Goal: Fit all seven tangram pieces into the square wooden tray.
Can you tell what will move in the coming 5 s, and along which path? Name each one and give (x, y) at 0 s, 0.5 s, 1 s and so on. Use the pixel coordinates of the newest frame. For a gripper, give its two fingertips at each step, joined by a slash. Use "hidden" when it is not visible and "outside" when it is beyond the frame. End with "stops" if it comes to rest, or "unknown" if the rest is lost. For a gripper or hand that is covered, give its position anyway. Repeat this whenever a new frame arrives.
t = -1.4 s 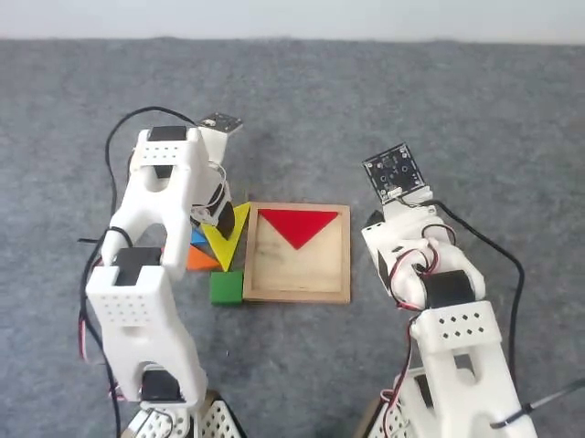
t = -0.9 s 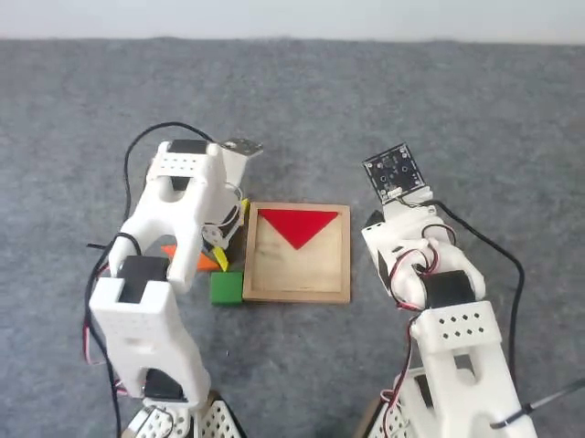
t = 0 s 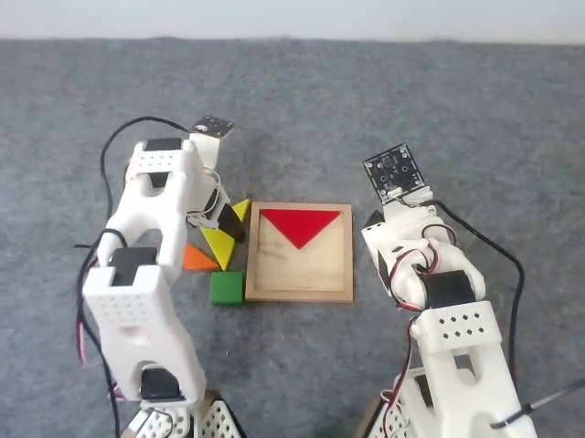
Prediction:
square wooden tray: (300, 252) (300, 252) (300, 253) (301, 253) (302, 254) (315, 261) (321, 265) (323, 265) (327, 268) (330, 271) (334, 275)
large red triangle: (300, 224) (300, 224) (300, 224) (302, 225) (305, 226) (324, 233) (331, 237) (333, 238) (337, 241) (341, 245) (347, 249)
large yellow triangle: (225, 232) (225, 232) (225, 232) (227, 233) (231, 232) (251, 243) (258, 249) (262, 251) (269, 259) hidden hidden
green square: (227, 287) (227, 287) (227, 287) (227, 287) (227, 287) (229, 294) (231, 297) (231, 298) (232, 301) hidden hidden
purple triangle: hidden hidden hidden hidden hidden hidden hidden (403, 254) (407, 257) (411, 260) (416, 262)
left gripper: (197, 224)/(243, 240) (197, 226)/(241, 241) (198, 227)/(239, 241) (200, 227)/(234, 239) (208, 221)/(228, 230) (234, 232)/(249, 243) (247, 236)/(261, 245) (254, 241)/(268, 250) (265, 253)/(279, 262) (275, 259)/(288, 268) (284, 261)/(297, 270)
right gripper: (375, 213)/(386, 209) (375, 213)/(386, 209) (375, 213)/(386, 209) (375, 213)/(386, 209) (381, 211)/(392, 207) (382, 211)/(393, 207) (386, 209)/(397, 205) (404, 200)/(415, 198) (404, 200)/(415, 198) (410, 198)/(421, 196) (419, 195)/(430, 194)

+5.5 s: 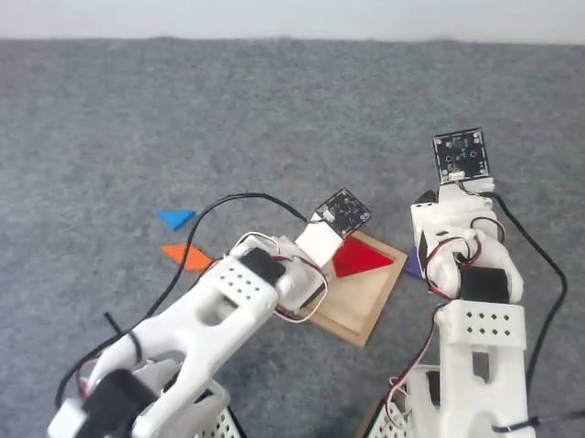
large yellow triangle: hidden hidden (299, 264) (299, 264) (301, 265) (314, 272) (319, 275) (314, 273) (312, 269) (311, 265) (312, 264)
left gripper: (292, 263)/(305, 272) (294, 259)/(317, 274) (287, 251)/(320, 269) (253, 222)/(290, 233) (234, 208)/(270, 213) (277, 246)/(297, 254) (289, 241)/(305, 253) (192, 232)/(207, 236) (158, 236)/(172, 239) (162, 242)/(176, 245) (163, 243)/(177, 246)
right gripper: (429, 192)/(440, 191) (429, 192)/(440, 191) (429, 192)/(440, 191) (429, 192)/(440, 191) (429, 192)/(440, 191) (429, 192)/(440, 191) (429, 192)/(440, 191) (348, 254)/(356, 246) (307, 282)/(314, 272) (310, 267)/(317, 257) (340, 263)/(350, 256)

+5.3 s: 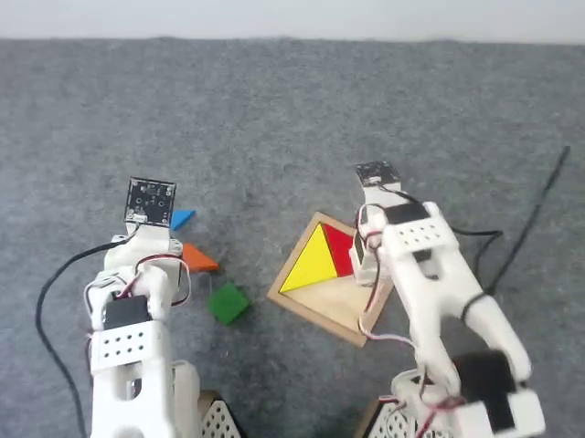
square wooden tray: (337, 278) (337, 278) (317, 262) (292, 234) (286, 214) stops
large red triangle: (352, 254) (352, 254) (320, 234) (288, 208) (292, 187) stops
large yellow triangle: (313, 264) (312, 264) (288, 257) (264, 236) (261, 208) stops
left gripper: (164, 244)/(177, 246) (164, 244)/(177, 246) (164, 244)/(177, 246) (162, 243)/(176, 246) (156, 235)/(172, 238) (155, 207)/(182, 213) (162, 211)/(194, 222) (158, 206)/(189, 207) (149, 210)/(171, 213) (137, 216)/(151, 218) (146, 220)/(161, 223)
right gripper: (365, 270)/(378, 266) (367, 295)/(380, 291) (354, 257)/(367, 255) (328, 218)/(341, 216) (333, 201)/(346, 200) (379, 197)/(392, 196) (399, 232)/(412, 230) (394, 234)/(407, 232) stops

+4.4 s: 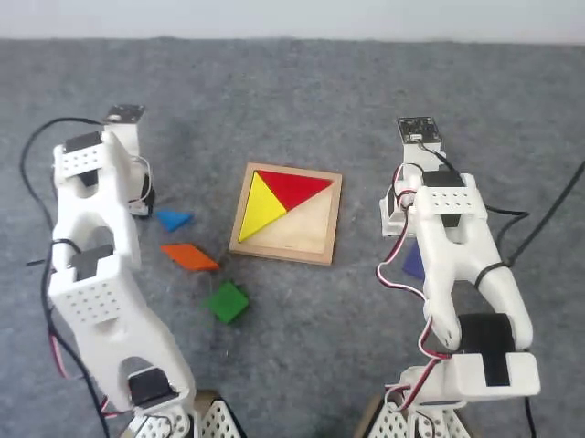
small blue triangle: (173, 219) (171, 226) (169, 233) (164, 240) (160, 245) (161, 244) (161, 244) (165, 244) (172, 246) stops
left gripper: (135, 215)/(149, 217) (144, 219)/(159, 222) (154, 222)/(169, 226) (154, 226)/(169, 231) (141, 231)/(156, 237) (139, 234)/(149, 249) (150, 231)/(150, 261) (152, 231)/(152, 260) (149, 245)/(153, 270) (133, 274)/(140, 298) (140, 266)/(154, 276)
right gripper: (394, 234)/(407, 232) (394, 234)/(407, 232) (394, 234)/(407, 232) (394, 234)/(407, 232) (394, 234)/(407, 232) (394, 234)/(407, 232) (394, 234)/(407, 232) (394, 234)/(407, 232) (397, 235)/(410, 233) (413, 244)/(426, 237) (421, 271)/(437, 255)

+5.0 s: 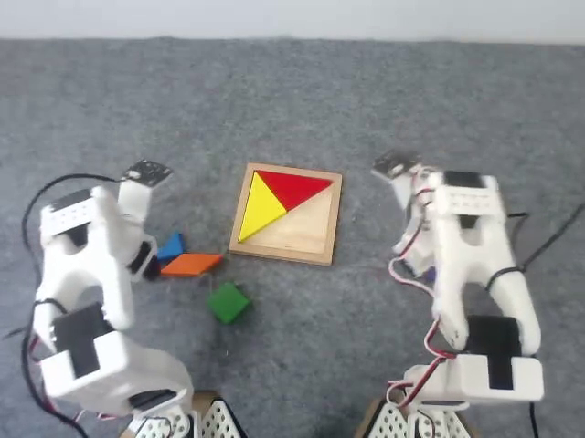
purple triangle: (420, 264) (422, 267) (424, 270) (426, 275) (426, 277) hidden hidden hidden hidden hidden hidden
left gripper: (140, 266)/(154, 276) (152, 264)/(166, 272) (159, 264)/(174, 270) stops
right gripper: (421, 271)/(437, 255) (413, 272)/(435, 255) (408, 281)/(431, 256) (406, 289)/(427, 257) (405, 288)/(426, 259) (407, 300)/(423, 264) (409, 299)/(424, 264) (411, 294)/(425, 263) (413, 289)/(427, 263) (412, 303)/(423, 268) (419, 294)/(428, 273)

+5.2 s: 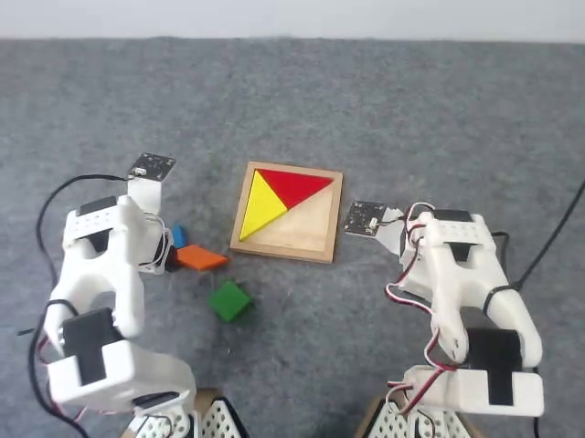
purple triangle: hidden hidden hidden hidden (294, 225) (294, 226) (293, 226) (287, 229) (279, 229) hidden hidden
right gripper: (419, 296)/(428, 276) (419, 293)/(428, 273) (413, 278)/(422, 258) (394, 262)/(403, 242) (327, 244)/(332, 223) (298, 236)/(301, 215) (298, 239)/(301, 217) (294, 239)/(299, 218) (292, 240)/(301, 222) (275, 238)/(285, 222) (255, 235)/(264, 220)

